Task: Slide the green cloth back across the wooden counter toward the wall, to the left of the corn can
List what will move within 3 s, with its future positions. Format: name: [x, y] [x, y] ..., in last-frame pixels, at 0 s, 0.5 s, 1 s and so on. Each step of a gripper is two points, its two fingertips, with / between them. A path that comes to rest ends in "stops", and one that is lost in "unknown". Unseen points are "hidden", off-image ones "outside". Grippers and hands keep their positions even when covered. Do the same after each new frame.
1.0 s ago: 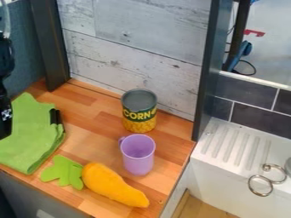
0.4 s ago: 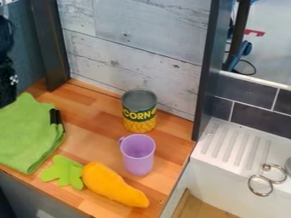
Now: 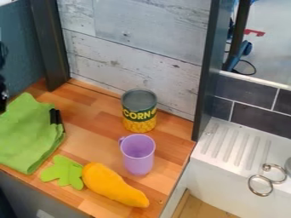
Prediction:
green cloth: [22, 135] [24, 134] [37, 127] [53, 113] [56, 112] [59, 110] [61, 109]
black robot gripper: [0, 105]/[0, 113] [3, 132]/[14, 142] [18, 132]/[38, 143] [36, 113]/[55, 123] [23, 100]/[43, 110] [11, 87]/[31, 97] [4, 79]/[25, 90]

